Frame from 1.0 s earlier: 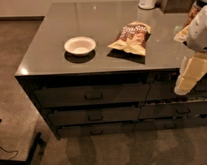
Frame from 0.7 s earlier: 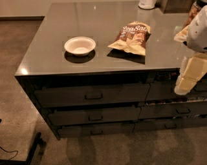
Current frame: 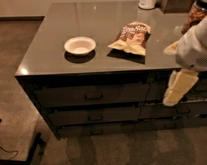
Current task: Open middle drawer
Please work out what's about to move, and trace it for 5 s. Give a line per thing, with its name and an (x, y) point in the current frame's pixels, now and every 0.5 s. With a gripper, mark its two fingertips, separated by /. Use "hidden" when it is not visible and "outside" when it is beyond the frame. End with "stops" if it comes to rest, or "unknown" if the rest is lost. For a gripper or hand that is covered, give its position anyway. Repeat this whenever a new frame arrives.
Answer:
robot gripper: (165, 52)/(168, 103) (147, 71)/(148, 118) (134, 89)/(134, 132) (133, 92)/(133, 134) (125, 99)/(125, 139) (118, 101)/(117, 138) (114, 103)/(113, 138) (112, 105)/(113, 140) (109, 109)/(112, 142) (109, 108)/(111, 141) (110, 106)/(110, 138)

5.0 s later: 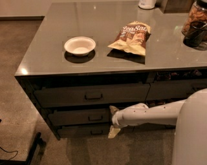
dark gray drawer with black handle: (95, 116) (95, 116) (95, 116) (95, 116) (95, 116) (95, 116) (95, 117) (95, 118) (95, 121) stops
robot gripper: (110, 106)/(110, 138) (109, 105)/(108, 134) (109, 106)/(107, 132) (109, 106)/(107, 132) (109, 106)/(107, 134) (110, 107)/(108, 136) (111, 108)/(110, 137) (112, 110)/(111, 140) (113, 114)/(114, 143) (114, 116)/(115, 146) (114, 118)/(117, 150)

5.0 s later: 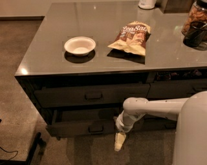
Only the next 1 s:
dark gray drawer with black handle: (95, 122) (95, 124) (95, 127)
robot gripper: (114, 118)/(117, 150) (115, 120)/(118, 151) (116, 126)/(120, 156)

